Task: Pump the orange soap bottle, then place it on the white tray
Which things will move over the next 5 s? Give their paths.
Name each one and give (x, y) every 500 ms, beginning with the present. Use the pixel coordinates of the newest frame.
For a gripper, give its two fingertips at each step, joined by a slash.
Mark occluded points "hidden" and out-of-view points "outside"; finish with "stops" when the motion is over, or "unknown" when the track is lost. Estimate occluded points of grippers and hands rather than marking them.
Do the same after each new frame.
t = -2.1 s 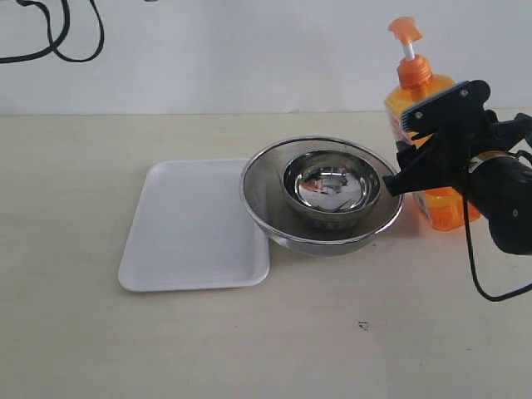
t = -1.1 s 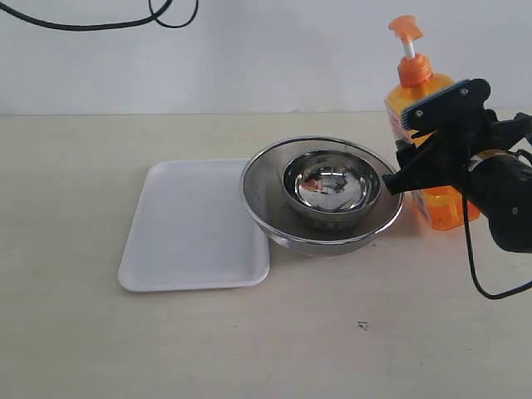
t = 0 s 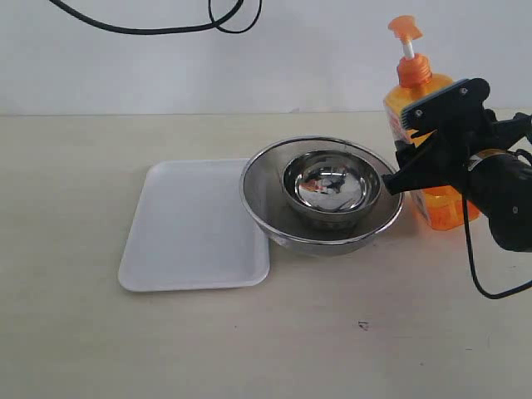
robot's left gripper: outside outside (445, 30)/(449, 30) (441, 26)/(444, 26) (437, 29)/(440, 29) (415, 35)/(419, 36) (393, 48)/(397, 49) (384, 46)/(387, 46) (389, 49)/(393, 49) outside outside

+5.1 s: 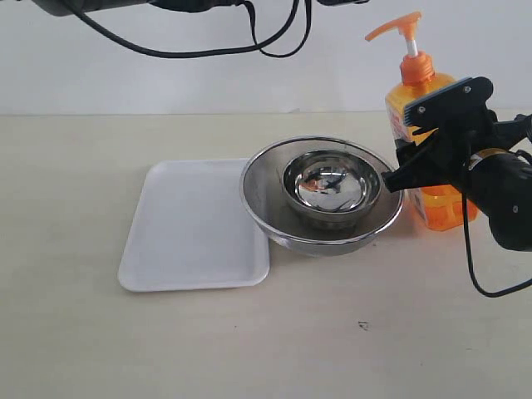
robot's left gripper: outside outside outside (402, 5)/(406, 6) (403, 7)/(406, 8) (402, 15)/(406, 16) (397, 17)/(401, 18) (400, 21)/(403, 22) (403, 28)/(407, 29) stops

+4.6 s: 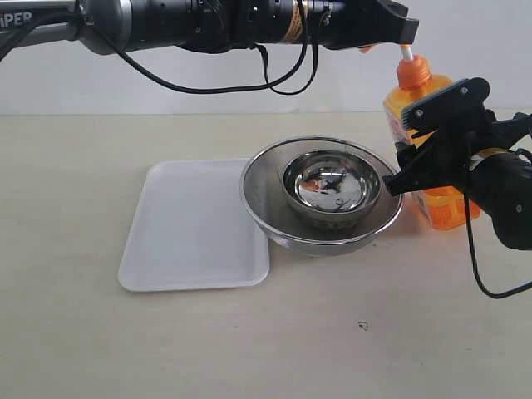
robot's left gripper: (404, 30)/(407, 30) (404, 31)/(407, 32) (405, 32)/(408, 32) (406, 32)/(409, 33) (411, 24)/(414, 25) outside outside outside/(405, 0) (398, 15)/(402, 16) (396, 24)/(400, 26) (392, 37)/(395, 38)

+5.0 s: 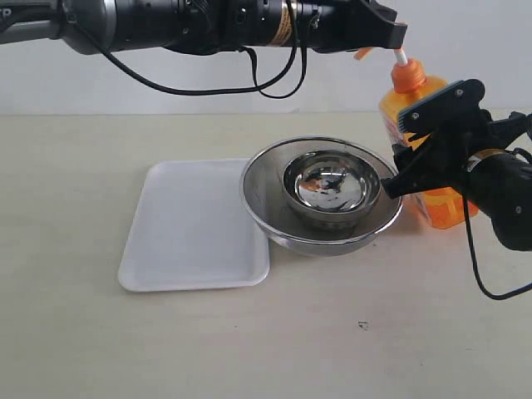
robot's left gripper: (392, 37)/(395, 38) (392, 38)/(395, 39) (392, 38)/(396, 39) (392, 39)/(396, 40) (392, 40)/(396, 40) (393, 40)/(396, 40) (392, 41)/(396, 42) (395, 29)/(399, 30) outside outside outside

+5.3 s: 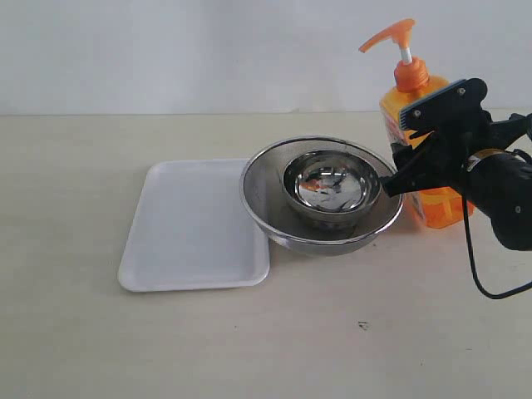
orange soap pump bottle: (427, 138) (427, 138) (427, 138) (427, 138) (427, 138) (427, 138) (427, 138) (427, 138) (428, 137) (428, 137) (439, 137)

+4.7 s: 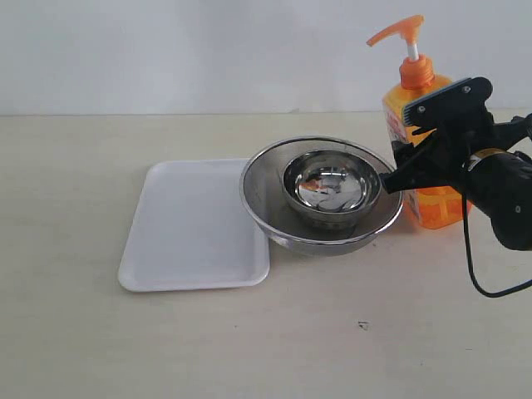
orange soap pump bottle: (428, 137) (446, 136) (457, 136) (457, 130) (454, 124) (445, 124) (444, 130) stops
robot's right gripper: (396, 147)/(443, 126) (415, 142)/(467, 129) (431, 137)/(485, 132) (418, 124)/(471, 117) (419, 124)/(469, 118) (410, 124)/(459, 116) (408, 133)/(456, 126) stops

